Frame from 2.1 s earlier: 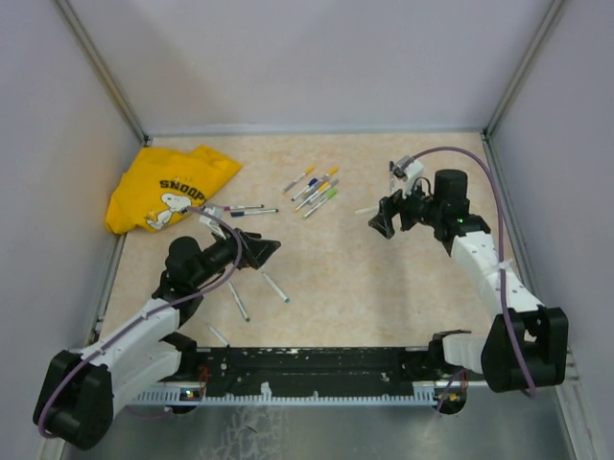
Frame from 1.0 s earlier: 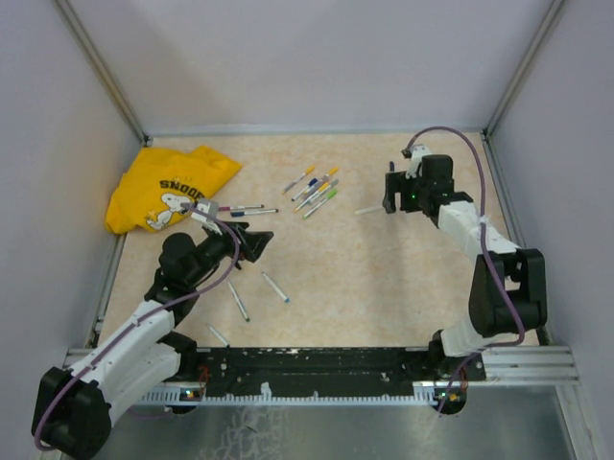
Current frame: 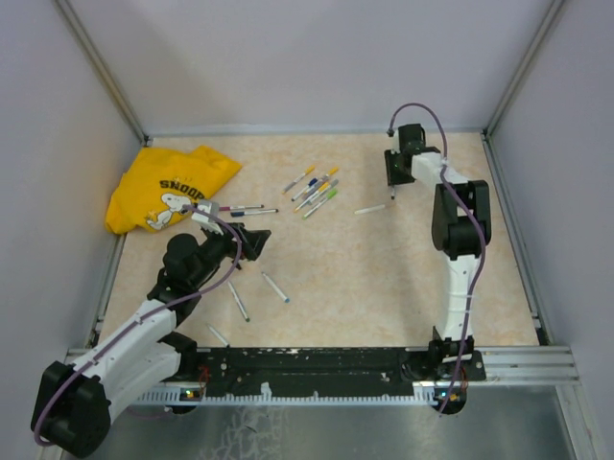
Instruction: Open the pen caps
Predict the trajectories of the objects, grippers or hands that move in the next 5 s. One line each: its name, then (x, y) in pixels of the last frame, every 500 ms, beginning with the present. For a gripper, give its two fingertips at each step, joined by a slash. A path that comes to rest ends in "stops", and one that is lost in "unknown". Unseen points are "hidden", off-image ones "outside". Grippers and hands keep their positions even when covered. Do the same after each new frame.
white marker with dark blue tip: (392, 182) (393, 181) (390, 177) (368, 179) (341, 208) (325, 229) (324, 232) (322, 235) (319, 238) (318, 240) (317, 242)
dark blue pen cap: hidden hidden (384, 160) (359, 159) (328, 189) (310, 211) (308, 214) (306, 218) (302, 221) (301, 224) (300, 226)
robot's left gripper: (244, 224)/(269, 231) (244, 225)/(269, 231) (247, 233)/(269, 241) (256, 239)/(271, 252) (259, 244)/(269, 256) (256, 241)/(266, 249) (260, 247)/(270, 251) (269, 246)/(283, 246) (270, 247)/(284, 243) (271, 243)/(286, 237) (283, 234)/(299, 226)
robot's right gripper: (389, 184)/(397, 184) (392, 186)/(395, 185) (394, 187)/(396, 187) (370, 179)/(371, 178) (334, 223)/(335, 222) (326, 233)/(326, 232) (325, 235)/(326, 234) (324, 238)/(324, 237) (320, 242)/(321, 241) stops

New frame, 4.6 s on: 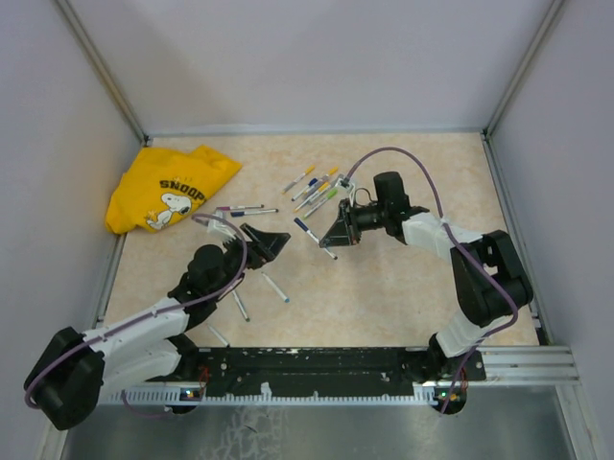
white marker with dark blue tip: (318, 241) (316, 243) (313, 245) (307, 248) (300, 251) (299, 252) (299, 253) (298, 251) (293, 255) (285, 274) (288, 275)
dark blue pen cap: (300, 224) (300, 226) (298, 227) (291, 230) (284, 235) (283, 235) (283, 236) (282, 233) (249, 208) (223, 214) (224, 230)
robot's left gripper: (273, 241)/(288, 234) (288, 231)/(303, 224) (301, 226)/(303, 226) (298, 229)/(298, 229) (289, 237)/(289, 237) (290, 235)/(290, 235) (289, 235)/(291, 236) (289, 235)/(289, 235) (244, 193)/(244, 193) (224, 211)/(224, 211) (223, 227)/(224, 227)
robot's right gripper: (319, 244)/(320, 243) (317, 246)/(318, 245) (315, 248)/(315, 247) (311, 255)/(314, 246) (306, 262)/(307, 252) (303, 264)/(304, 254) (301, 265)/(301, 263) (299, 266)/(299, 265) (296, 266)/(296, 264) (291, 285)/(291, 284) (294, 281)/(295, 280)

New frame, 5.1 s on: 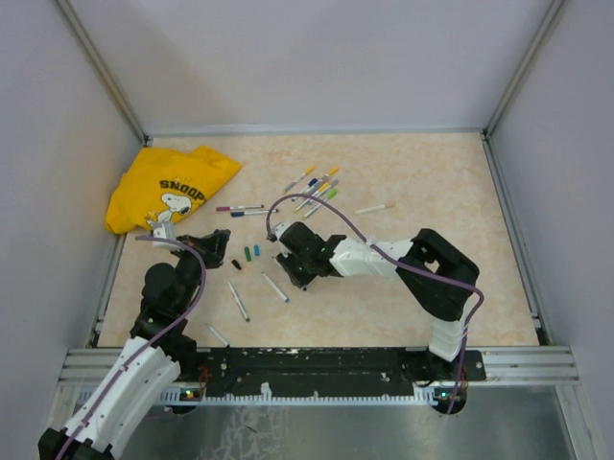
dark blue pen cap: (225, 233) (239, 242) (256, 250) (276, 253) (286, 252) hidden hidden hidden hidden hidden hidden
robot's left gripper: (226, 230)/(227, 230) (239, 239)/(239, 239) (256, 248)/(256, 248) (280, 248)/(280, 248) (286, 250)/(286, 250) (284, 247)/(284, 247) (286, 236)/(286, 236) (268, 238)/(268, 238) (267, 243)/(268, 242) (266, 245)/(268, 244) (264, 247)/(269, 244)
robot's right gripper: (294, 281)/(299, 277) (296, 282)/(309, 269) (304, 261)/(316, 241) (319, 246)/(331, 226) (321, 249)/(332, 229) (321, 248)/(333, 228) (321, 248)/(333, 228) (324, 243)/(336, 222) stops

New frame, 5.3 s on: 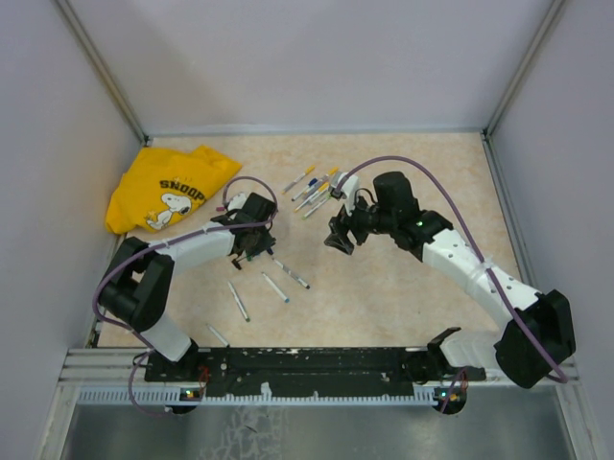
robot's left gripper: (263, 247)/(270, 243) (263, 239)/(273, 233) (260, 232)/(276, 228) (247, 215)/(275, 223) (235, 218)/(265, 226) (226, 222)/(256, 230) stops
robot's right gripper: (326, 241)/(337, 220) (325, 241)/(337, 220) (329, 239)/(341, 218) (337, 232)/(350, 213) (325, 213)/(337, 194) (335, 207)/(348, 195) (355, 213)/(372, 212) (364, 203)/(390, 209) (367, 204)/(389, 209) (370, 207)/(377, 208) (363, 211)/(365, 210)

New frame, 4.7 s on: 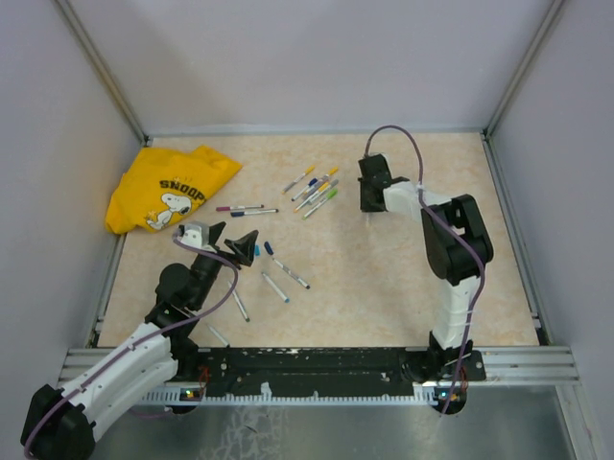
white marker with pale pink cap: (368, 208) (364, 215) (361, 225) (357, 234) (357, 236) (357, 236) (357, 237) (357, 238) (356, 240) stops
robot's left gripper: (226, 222)/(256, 230) (226, 222)/(256, 230) (225, 223)/(255, 230) (225, 223)/(255, 230) (225, 223)/(255, 231) (224, 224)/(254, 231) (224, 224)/(254, 231) (224, 224)/(254, 231) (224, 224)/(254, 231) (233, 225)/(261, 234) (255, 232)/(276, 244)
robot's right gripper: (367, 208)/(370, 208) (361, 214)/(363, 213) (357, 227)/(359, 225) (353, 236)/(355, 234) (353, 240)/(356, 235) (353, 239)/(356, 236) (354, 238)/(356, 236) (353, 239)/(356, 236) (353, 238)/(355, 236) (352, 243)/(354, 241) (349, 243)/(350, 240)

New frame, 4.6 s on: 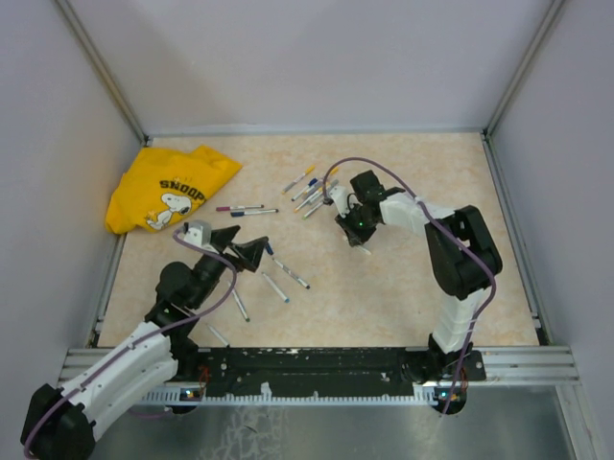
white marker with pale pink cap: (355, 243) (353, 244) (350, 244) (349, 245) (349, 245) (348, 246) (347, 246) (346, 245) (344, 244) (340, 240) (337, 240)
robot's left gripper: (240, 226)/(266, 236) (261, 233)/(280, 246) (267, 238)/(284, 252) (273, 242)/(288, 254) (279, 246)/(293, 257) (282, 249)/(296, 259) (283, 249)/(297, 260) (286, 250)/(299, 259) (291, 248)/(304, 255) (301, 237)/(314, 239) (305, 227)/(316, 224)
robot's right gripper: (351, 244)/(353, 242) (348, 242)/(349, 240) (345, 243)/(347, 241) (344, 244)/(346, 241) (343, 244)/(345, 242) (343, 245)/(344, 242) (342, 244)/(343, 242) (341, 243)/(342, 241) (339, 242)/(340, 240) (335, 238)/(336, 236) (331, 239)/(332, 237)

